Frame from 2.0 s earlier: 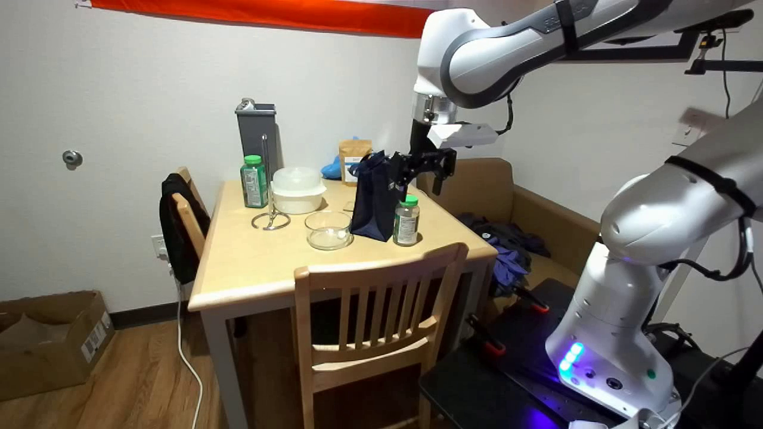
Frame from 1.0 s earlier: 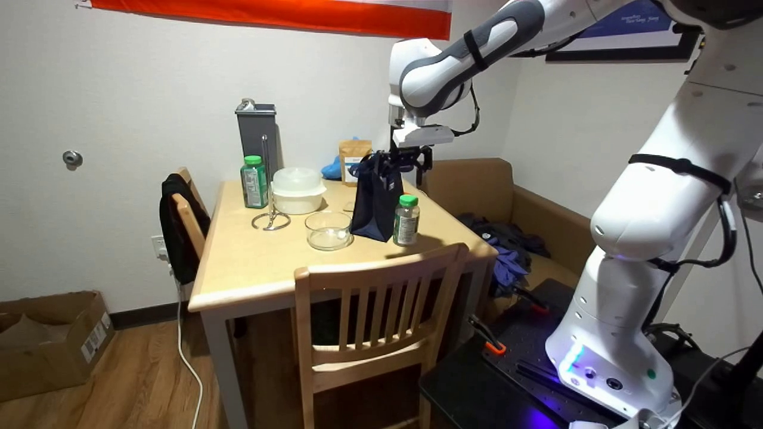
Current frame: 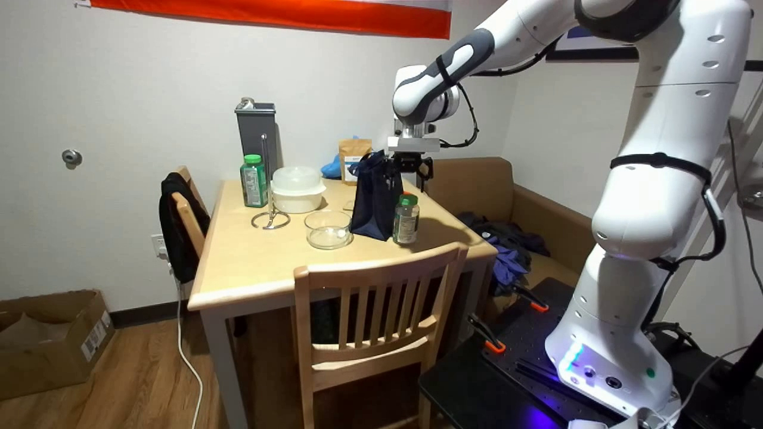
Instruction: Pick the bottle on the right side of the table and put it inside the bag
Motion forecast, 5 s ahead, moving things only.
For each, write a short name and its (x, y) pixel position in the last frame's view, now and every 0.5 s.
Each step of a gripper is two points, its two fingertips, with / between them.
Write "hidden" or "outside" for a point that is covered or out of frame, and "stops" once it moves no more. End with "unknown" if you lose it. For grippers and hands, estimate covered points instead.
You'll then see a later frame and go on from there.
clear bottle with green cap: (407, 220) (407, 220) (407, 220) (404, 213) (410, 194) (411, 158) (397, 133) (387, 126) (385, 120) (382, 120) (377, 129)
gripper: (421, 192)/(393, 191) (422, 199)/(395, 197) (420, 203)/(397, 201) (411, 201)/(393, 198) (419, 178)/(400, 178) (426, 138)/(406, 137) (412, 113)/(392, 111) (402, 108)/(381, 105) (399, 106)/(379, 101) (397, 104)/(377, 99) (391, 114)/(372, 109)

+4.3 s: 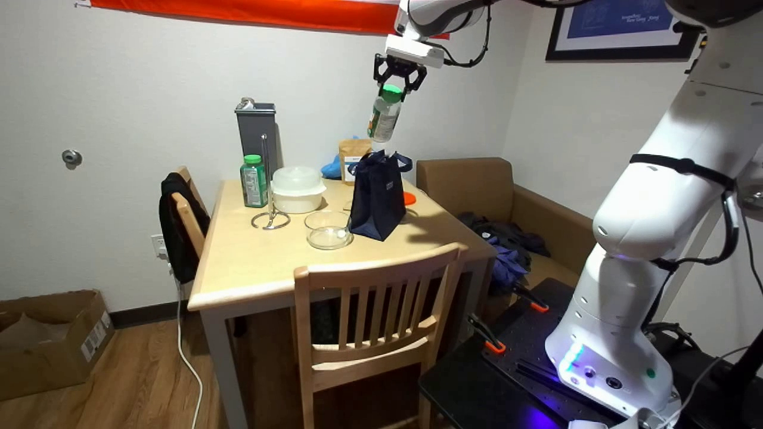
clear bottle with green cap: (385, 114) (378, 125) (378, 131) (380, 136) (382, 142) (383, 150) (386, 161) (383, 169) (381, 179) (382, 186) (381, 190)
gripper: (400, 100)/(381, 95) (392, 111)/(372, 106) (392, 116)/(373, 111) (394, 119)/(375, 114) (395, 127)/(376, 122) (397, 133)/(379, 129) (401, 144)/(383, 141) (395, 150)/(377, 146) (392, 161)/(374, 158) (395, 170)/(377, 168) (394, 175)/(376, 174)

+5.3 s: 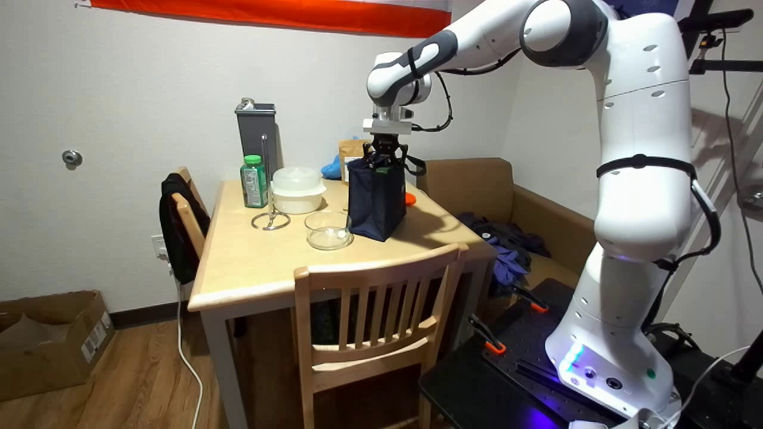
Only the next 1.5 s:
gripper: (393, 176)/(376, 175) (393, 179)/(375, 178) (396, 176)/(371, 175) (398, 161)/(371, 159)

